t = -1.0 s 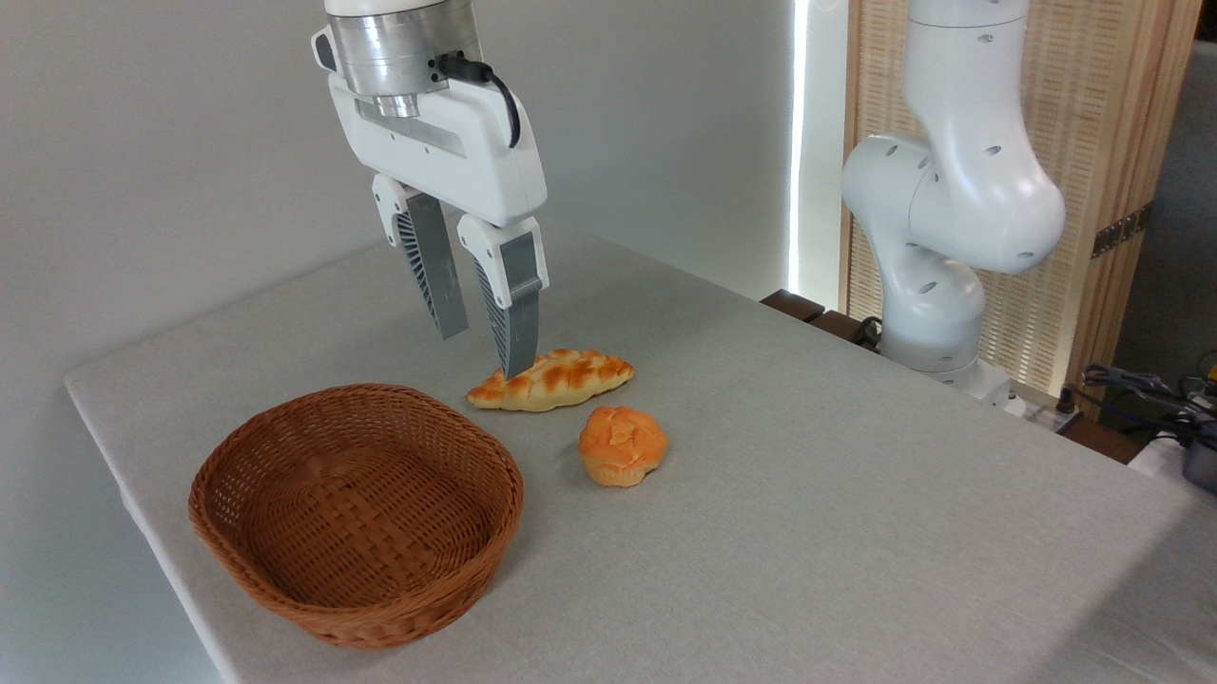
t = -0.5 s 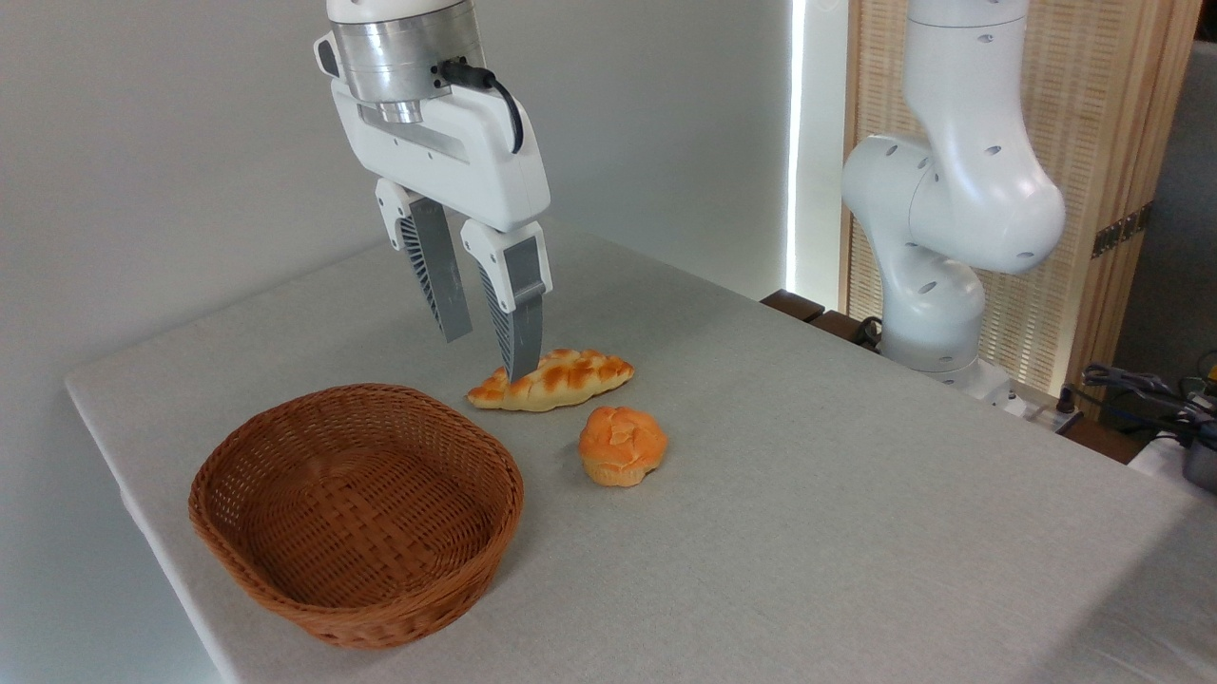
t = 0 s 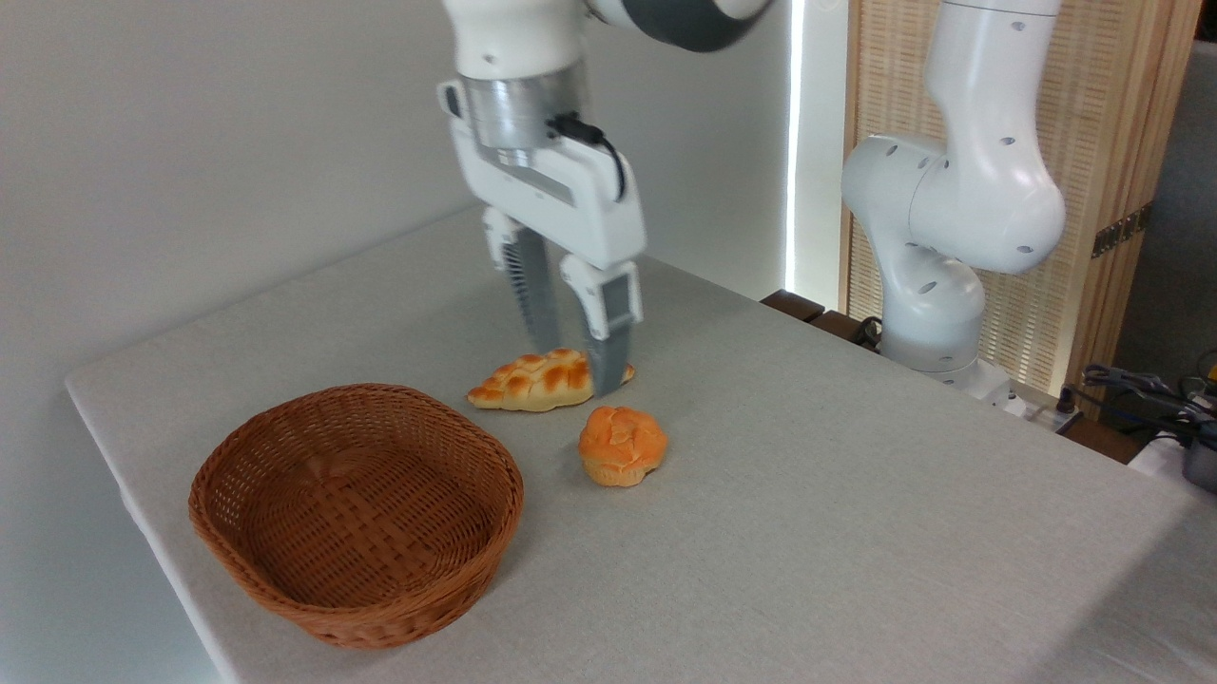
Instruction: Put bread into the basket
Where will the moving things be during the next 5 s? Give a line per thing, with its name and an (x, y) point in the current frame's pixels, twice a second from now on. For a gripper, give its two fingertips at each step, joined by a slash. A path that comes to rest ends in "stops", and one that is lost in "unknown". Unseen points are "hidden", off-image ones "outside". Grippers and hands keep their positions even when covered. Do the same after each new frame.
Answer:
round orange bread roll: (622, 447) (622, 447) (614, 443) (601, 438) (588, 432) (491, 464) (394, 499) (389, 517) (384, 534) stops
robot gripper: (548, 352)/(607, 391) (583, 390)/(630, 432) (592, 403)/(628, 440) (583, 401)/(609, 427) (574, 399)/(590, 413) (482, 429)/(493, 443) (395, 449)/(406, 467) (408, 396)/(441, 429) (422, 342)/(475, 391) (435, 300)/(500, 348) (434, 306)/(496, 353)

